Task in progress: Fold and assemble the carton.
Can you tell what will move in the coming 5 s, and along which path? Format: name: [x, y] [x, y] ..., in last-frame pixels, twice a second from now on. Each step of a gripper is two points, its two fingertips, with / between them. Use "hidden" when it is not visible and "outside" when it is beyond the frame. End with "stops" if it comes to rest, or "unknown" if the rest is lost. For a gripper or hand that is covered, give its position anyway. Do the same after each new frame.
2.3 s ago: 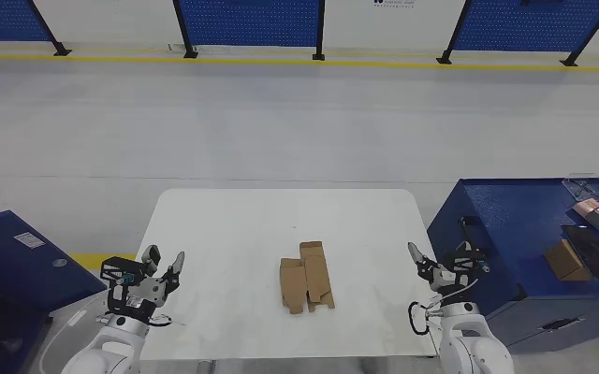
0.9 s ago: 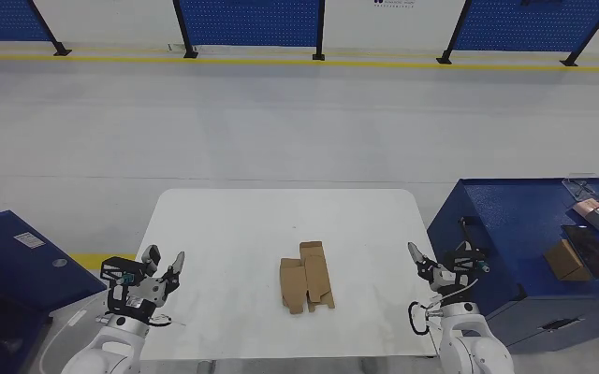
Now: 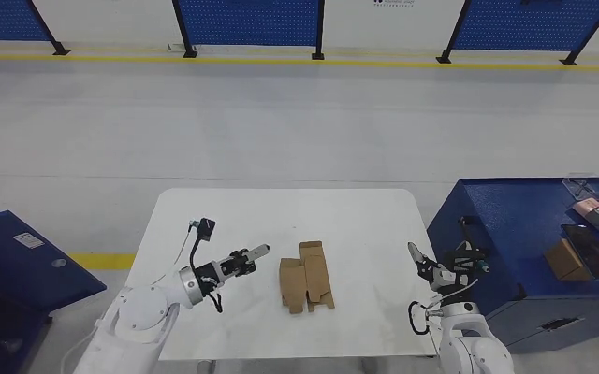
brown cardboard carton: [307, 279] [307, 279] [307, 279] [307, 279] [310, 276] [319, 260] [322, 248] [315, 243] [315, 236] [311, 231] [308, 225]
robot's left gripper: [255, 254]/[268, 244] [281, 266]/[290, 247] [276, 280]/[294, 261] [281, 282]/[296, 269] [292, 277]/[293, 276] [302, 257]/[302, 257] [293, 247]/[293, 247] [288, 245]/[288, 245] [291, 237]/[290, 237] [280, 229]/[280, 229] [263, 226]/[256, 216]
robot's right gripper: [406, 243]/[462, 243] [406, 243]/[462, 243] [406, 243]/[462, 243] [406, 243]/[462, 243] [406, 243]/[462, 243] [411, 224]/[447, 234] [357, 216]/[383, 233] [349, 215]/[374, 233] [315, 217]/[327, 236] [319, 221]/[319, 222] [321, 218]/[321, 219]

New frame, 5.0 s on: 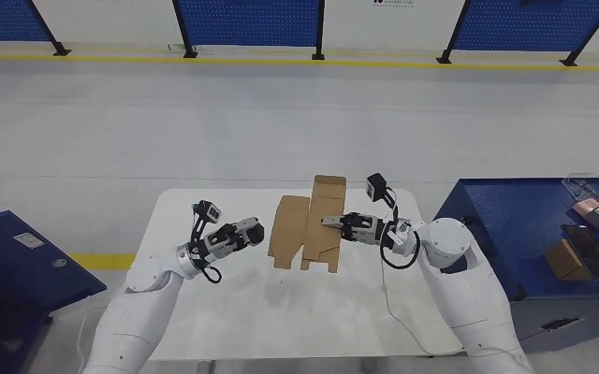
brown cardboard carton: [308, 225] [299, 226] [275, 238] [279, 229] [301, 199] [313, 166] [341, 168] [300, 200] [292, 205] [366, 161] [316, 235]
robot's left gripper: [263, 226]/[256, 216] [241, 236]/[224, 212] stops
robot's right gripper: [321, 218]/[321, 219] [321, 212]/[321, 212] [281, 246]/[281, 246] [301, 215]/[300, 215] [294, 215]/[294, 216] [320, 169]/[320, 170] [361, 163]/[360, 163] [310, 205]/[311, 204] [302, 210]/[302, 210] [367, 171]/[368, 170] [323, 250]/[323, 250]

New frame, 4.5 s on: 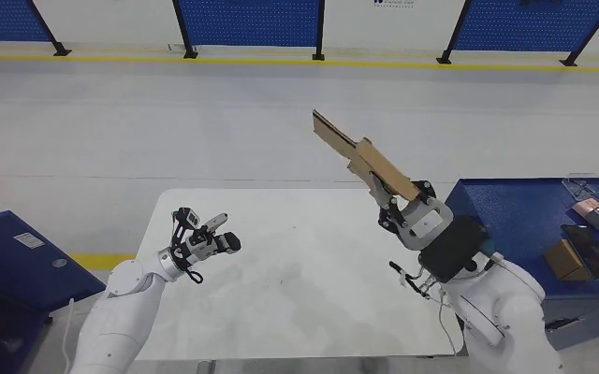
brown cardboard carton: [366, 161] [316, 235] [320, 242] [318, 244] [301, 223] [301, 219] [283, 235] [286, 235] [298, 233] [315, 226] [333, 219]
robot's right gripper: [367, 171]/[368, 170] [323, 250]/[323, 250] [345, 262]/[345, 263] [319, 249]/[319, 250] [325, 217]/[326, 216] [301, 226]/[301, 225] [294, 234]/[294, 234] [303, 225]/[303, 225] [325, 225]/[324, 226] [323, 203]/[323, 204] [355, 208]/[354, 209]

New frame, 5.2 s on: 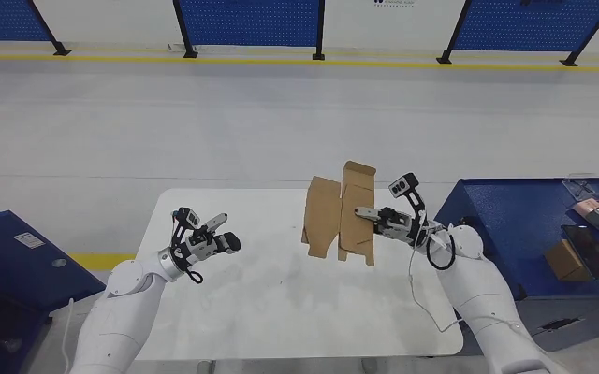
brown cardboard carton: [340, 216] [318, 235] [305, 246] [308, 246] [308, 251] [309, 253] [308, 250] [312, 240] [314, 241] [323, 250] [330, 248]
robot's left gripper: [241, 236]/[224, 212] [264, 245]/[262, 227] [285, 252]/[284, 236] [289, 240]/[289, 240] [290, 251]/[290, 251] [291, 252]/[291, 252] [285, 247]/[284, 246] [248, 220]/[236, 214] [282, 235]/[317, 277] [308, 262]/[334, 318] [320, 262]/[347, 316]
robot's right gripper: [354, 208]/[354, 208] [329, 226]/[329, 226] [316, 238]/[316, 239] [330, 223]/[326, 229] [340, 211]/[340, 211] [336, 212]/[331, 220] [339, 204]/[339, 204] [347, 196]/[347, 196] [340, 199]/[340, 199] [333, 205]/[333, 205] [317, 225]/[317, 225]

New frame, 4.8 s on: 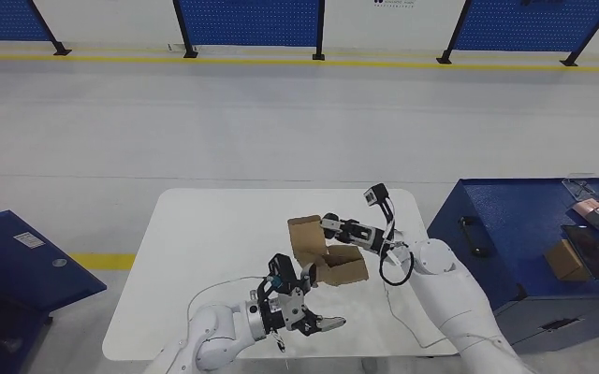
brown cardboard carton: [328, 255] [333, 238] [337, 218] [332, 213] [330, 218] [330, 221] [329, 224] [328, 226] stops
robot's left gripper: [320, 266]/[345, 324] [315, 257]/[342, 310] [302, 251]/[330, 298] [283, 238]/[324, 298] [278, 227]/[319, 268] [275, 220]/[319, 255] [275, 219]/[316, 248] [293, 223]/[315, 239] [297, 225]/[313, 237] [300, 224]/[319, 239] [300, 224]/[319, 239]
robot's right gripper: [320, 219]/[320, 219] [335, 206]/[335, 206] [357, 186]/[357, 186] [364, 168]/[364, 169] [341, 190]/[341, 190] [341, 190]/[341, 190] [337, 194]/[337, 194] [334, 195]/[334, 196] stops

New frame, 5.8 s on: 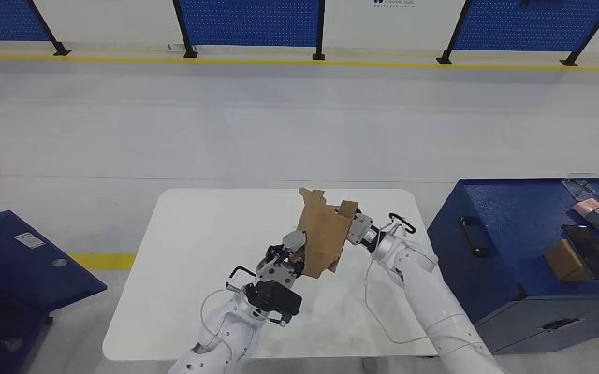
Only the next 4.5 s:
brown cardboard carton: [324, 234] [315, 233] [309, 240] [307, 250] [307, 254] [310, 256] [310, 255] [312, 266] [313, 269] [318, 272]
robot's left gripper: [306, 229]/[308, 231] [301, 231]/[302, 231] [291, 229]/[291, 229] [285, 230]/[286, 231] [293, 242]/[293, 243] [285, 234]/[285, 233] [285, 240]/[285, 239] [292, 257]/[291, 256] [290, 255]/[290, 254] [296, 265]/[296, 264]
robot's right gripper: [325, 202]/[325, 202] [340, 190]/[323, 212] [370, 178]/[340, 222] [411, 166]/[369, 203] [398, 184]/[362, 212] [415, 180]/[370, 213] [407, 185]/[364, 220] [375, 215]/[349, 256] [364, 220]/[340, 266] [362, 205]/[333, 254]

